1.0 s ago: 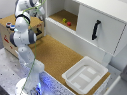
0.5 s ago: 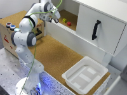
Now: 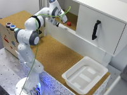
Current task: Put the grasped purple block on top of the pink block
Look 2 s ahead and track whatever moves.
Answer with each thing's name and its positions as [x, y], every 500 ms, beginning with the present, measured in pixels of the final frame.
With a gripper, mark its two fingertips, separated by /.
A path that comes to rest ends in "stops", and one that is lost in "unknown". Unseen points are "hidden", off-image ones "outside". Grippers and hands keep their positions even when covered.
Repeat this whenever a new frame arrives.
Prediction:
gripper: [63, 20]/[62, 19] [67, 19]/[66, 18] [68, 18]/[66, 17] [69, 19]/[67, 18] [69, 19]/[67, 19]

